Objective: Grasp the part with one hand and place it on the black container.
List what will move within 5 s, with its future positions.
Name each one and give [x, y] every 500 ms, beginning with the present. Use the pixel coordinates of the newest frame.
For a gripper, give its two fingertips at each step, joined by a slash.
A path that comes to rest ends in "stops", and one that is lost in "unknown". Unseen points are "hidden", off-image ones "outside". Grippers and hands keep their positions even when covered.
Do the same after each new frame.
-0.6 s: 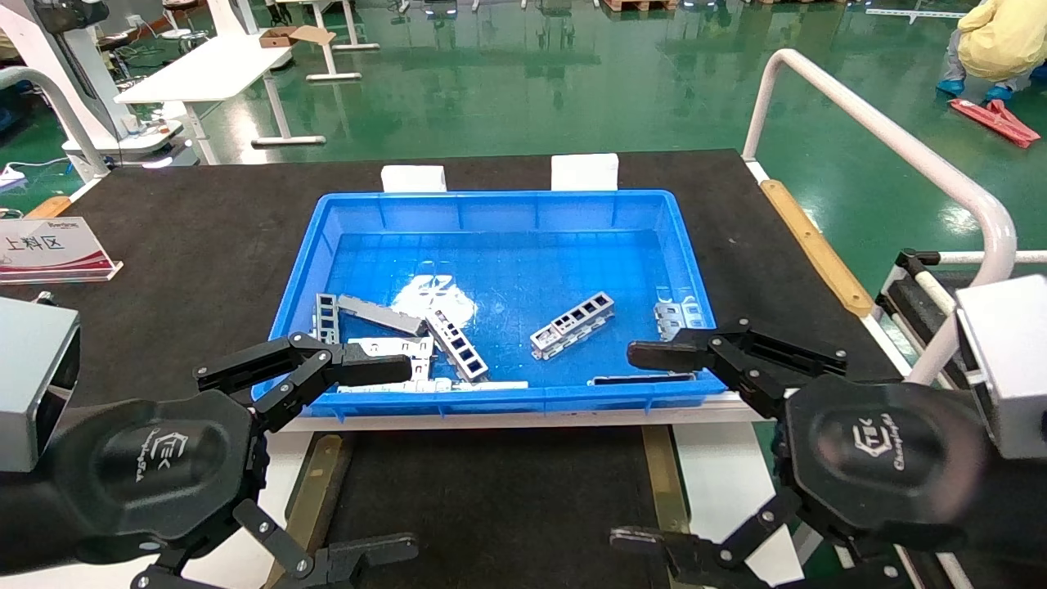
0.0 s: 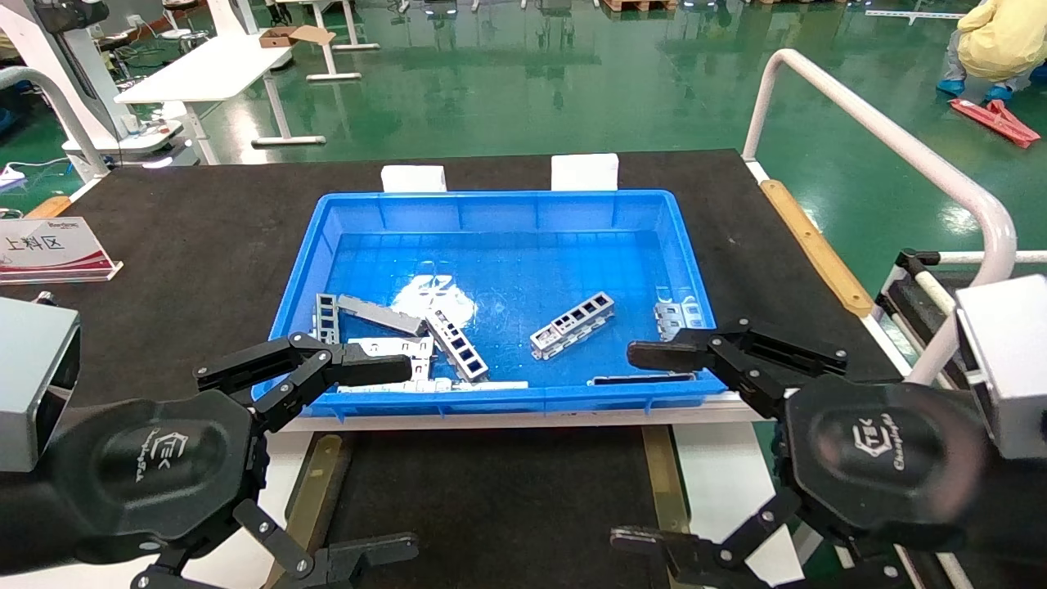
robot's left gripper: [349, 528]/[358, 376] [349, 528]/[358, 376] [350, 526]/[359, 375] [404, 465]/[396, 337] [506, 360]/[476, 275] [566, 301]/[530, 242] [583, 305]/[545, 257] [579, 320]/[541, 274] [575, 331]/[538, 289] [569, 333]/[540, 302] [562, 324]/[549, 311]
robot's right gripper: [635, 514]/[643, 372] [635, 514]/[643, 372] [635, 514]/[643, 372] [636, 514]/[643, 372] [636, 514]/[643, 372] [636, 514]/[643, 372] [636, 514]/[643, 372] [636, 514]/[643, 372] [634, 512]/[641, 373] [623, 493]/[630, 385] [612, 458]/[616, 410]

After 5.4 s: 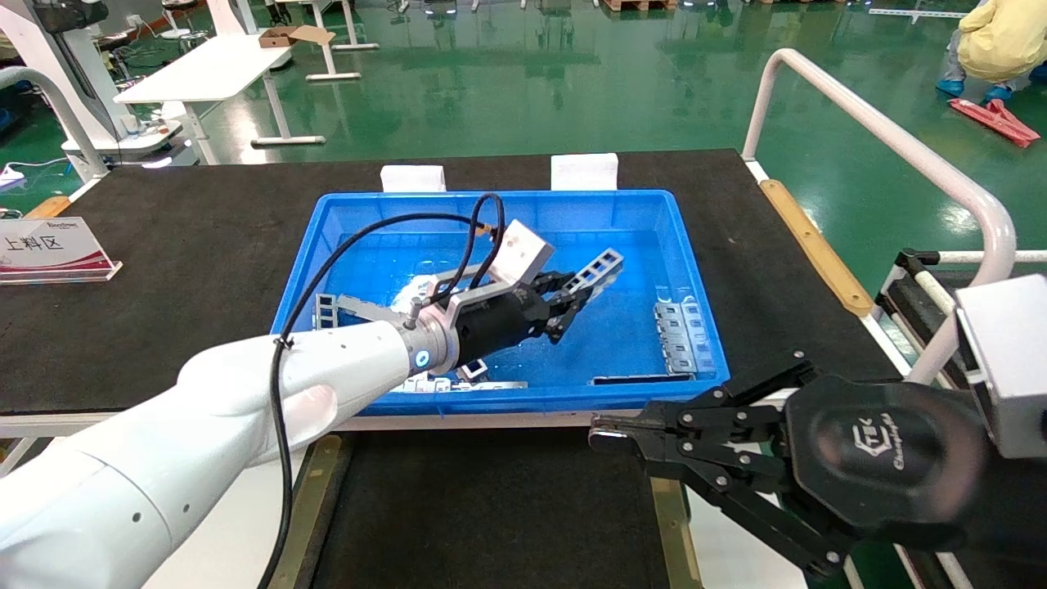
slotted grey metal bracket: [586, 283] [625, 252] [645, 404] [586, 586] [557, 535] [546, 507] [540, 490] [539, 496] [543, 504] stops
robot's left gripper: [574, 292]/[565, 284] [600, 270]/[592, 260] [592, 401]/[586, 386] [558, 573]/[550, 558] [545, 538]/[535, 533] [537, 502]/[527, 502] [534, 490]/[524, 493] [531, 496]/[521, 499] [533, 498]/[521, 501] [545, 488]/[518, 490] [546, 526]/[502, 508]
robot's right gripper: [610, 442]/[612, 425] [611, 437]/[611, 430] [611, 437]/[611, 430] [611, 437]/[611, 430] [611, 437]/[611, 430] [611, 437]/[611, 430] [611, 437]/[611, 430] [611, 437]/[611, 430] [610, 440]/[612, 426] [613, 462]/[617, 407] [624, 494]/[631, 384]

